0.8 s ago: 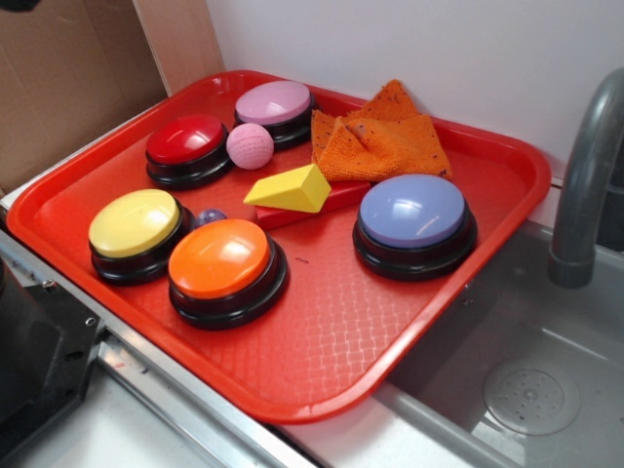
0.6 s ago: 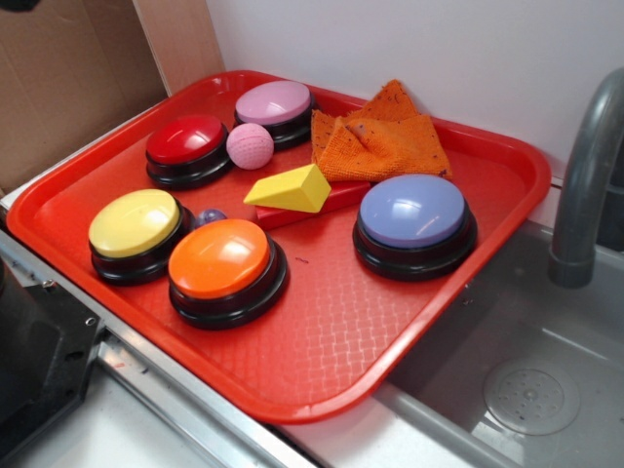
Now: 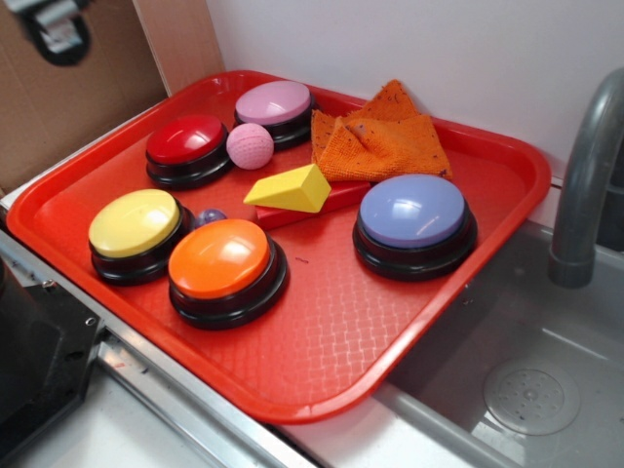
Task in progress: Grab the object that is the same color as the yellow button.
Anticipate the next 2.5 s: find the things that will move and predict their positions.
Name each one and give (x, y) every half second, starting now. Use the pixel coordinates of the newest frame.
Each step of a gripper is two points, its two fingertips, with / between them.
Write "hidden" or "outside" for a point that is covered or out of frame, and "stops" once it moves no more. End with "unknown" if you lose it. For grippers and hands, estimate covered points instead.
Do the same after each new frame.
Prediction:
robot's right gripper: (57, 23)/(87, 50) (187, 67)/(191, 112) (259, 119)/(249, 163) (300, 165)/(287, 206) (314, 179)/(302, 214) (301, 168)/(295, 203)

